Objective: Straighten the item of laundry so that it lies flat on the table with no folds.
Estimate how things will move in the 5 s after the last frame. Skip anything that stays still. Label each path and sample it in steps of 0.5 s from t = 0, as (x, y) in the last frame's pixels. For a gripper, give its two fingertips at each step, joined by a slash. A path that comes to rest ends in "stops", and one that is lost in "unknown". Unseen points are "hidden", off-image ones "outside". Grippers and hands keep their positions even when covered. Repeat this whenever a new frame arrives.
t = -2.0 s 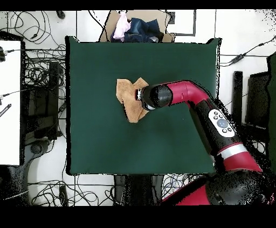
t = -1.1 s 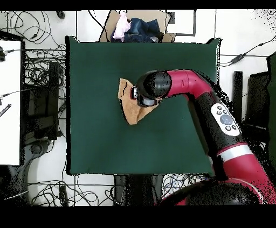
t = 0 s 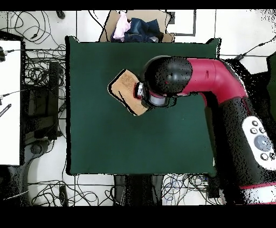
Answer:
tan towel: (132, 92) (152, 110) (157, 116) (170, 119) (178, 122) (172, 124) (144, 118) (131, 115) stops
gripper: (144, 98)/(144, 98) (161, 107)/(161, 107) (168, 113)/(168, 113) (185, 120)/(185, 120) (197, 121)/(197, 121) (180, 122)/(180, 122) (144, 110)/(144, 110) (117, 105)/(117, 105) (115, 109)/(115, 109) (120, 112)/(120, 112) (115, 112)/(115, 112)

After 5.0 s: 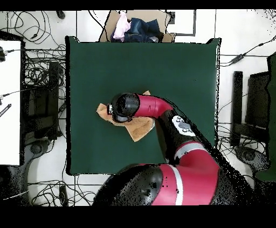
tan towel: (129, 115) (126, 114) (114, 113) (110, 113) (112, 114) stops
gripper: (116, 112)/(116, 112) (103, 110)/(103, 110) (86, 104)/(86, 104) (86, 99)/(94, 101) (92, 96)/(100, 98) (104, 97)/(112, 100) (113, 94)/(122, 97) (133, 83)/(141, 87) (140, 81)/(149, 84) (138, 86)/(146, 89) (137, 88)/(145, 91)

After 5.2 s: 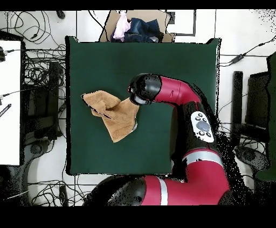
gripper: (136, 91)/(144, 94) (134, 92)/(142, 95) (132, 92)/(140, 95) (131, 94)/(138, 96) (131, 93)/(138, 96) (135, 95)/(136, 95) (136, 95)/(136, 95) (136, 95)/(137, 95) (139, 95)/(139, 96) stops

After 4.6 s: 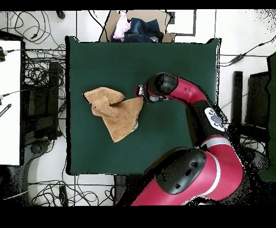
tan towel: (115, 112) (116, 111) (121, 108) (129, 105) (137, 102) (140, 101) (143, 100) (147, 99) (152, 97) (156, 95) (158, 94)
gripper: (139, 96)/(140, 96) (141, 96)/(141, 96) (147, 94)/(147, 94) (157, 91)/(157, 91) (164, 88)/(165, 88) (168, 86)/(168, 86) (171, 86)/(171, 86) (176, 87)/(176, 87) (185, 84)/(185, 84) (195, 82)/(195, 82) (192, 82)/(199, 80)

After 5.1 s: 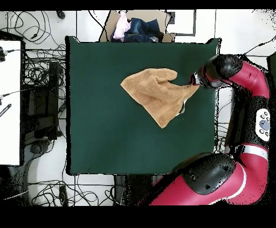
gripper: (191, 83)/(198, 81) (185, 86)/(192, 84) (181, 90)/(189, 86) (173, 95)/(183, 91) (161, 98)/(171, 96) (154, 107)/(164, 106) (148, 113)/(157, 112) (145, 114)/(154, 113) (140, 118)/(148, 122) (129, 116)/(132, 124) (141, 103)/(144, 112)

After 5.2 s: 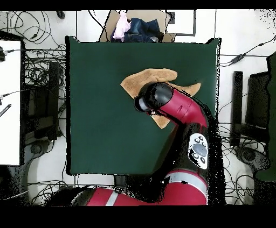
gripper: (147, 101)/(152, 109) (165, 96)/(171, 102) (172, 92)/(179, 98) (168, 88)/(174, 94) (161, 94)/(167, 100) (158, 100)/(164, 106) (153, 107)/(159, 113) (147, 116)/(152, 121) (151, 126)/(157, 131) (154, 123)/(160, 128) (152, 124)/(158, 128)

